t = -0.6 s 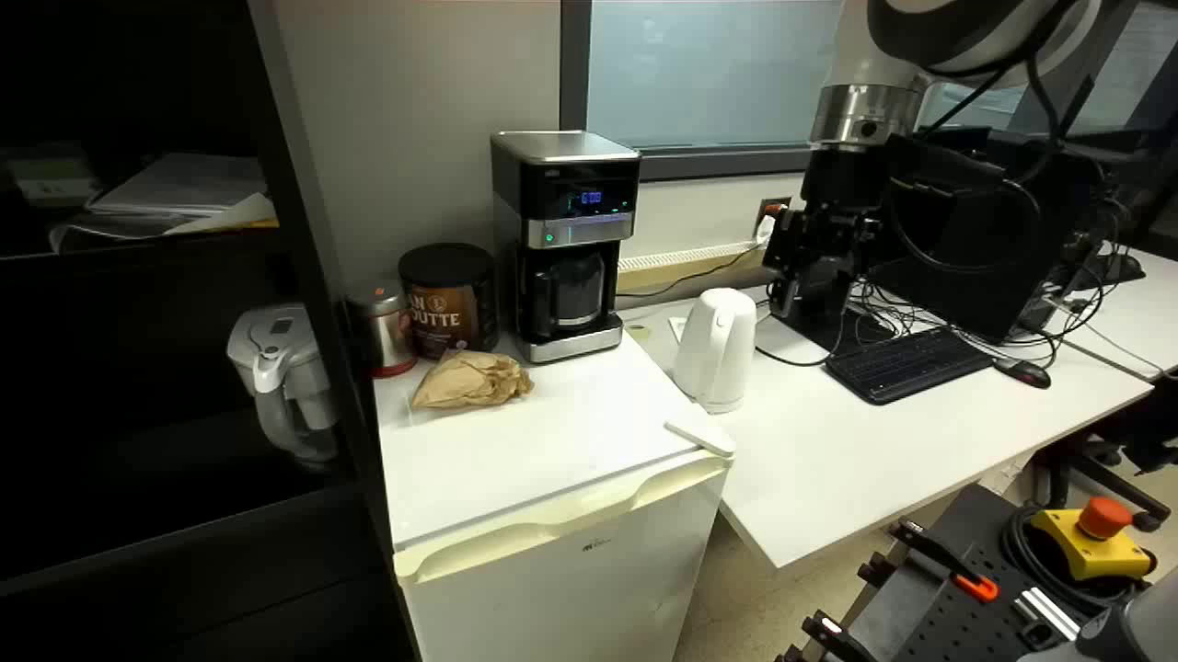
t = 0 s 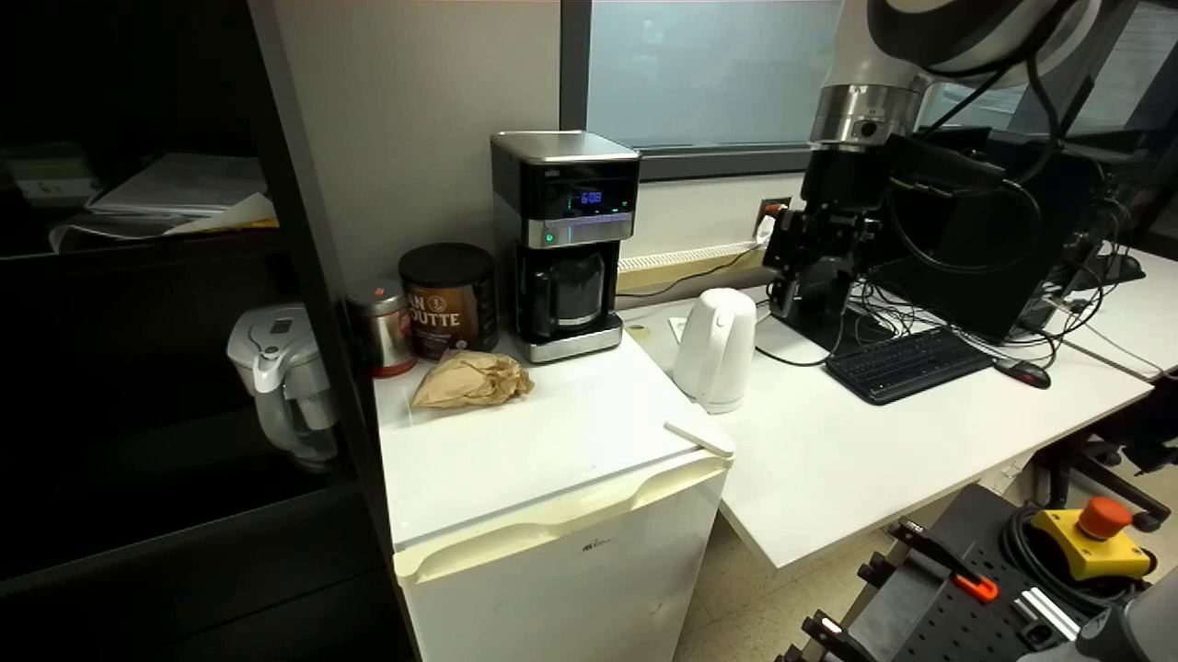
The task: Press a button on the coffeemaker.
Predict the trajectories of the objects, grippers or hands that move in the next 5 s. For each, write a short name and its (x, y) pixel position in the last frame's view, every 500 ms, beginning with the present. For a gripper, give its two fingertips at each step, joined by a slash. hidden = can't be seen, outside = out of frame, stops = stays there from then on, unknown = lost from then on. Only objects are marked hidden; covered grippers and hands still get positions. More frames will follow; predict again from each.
gripper: (833, 311)/(782, 314) (814, 295)/(776, 310) (753, 287)/(732, 314) (699, 281)/(693, 296) (684, 254)/(683, 254) (674, 225)/(674, 226) (653, 225)/(653, 226) (636, 220)/(636, 221) (623, 220)/(622, 221) (621, 220)/(620, 220) (610, 238)/(610, 239)

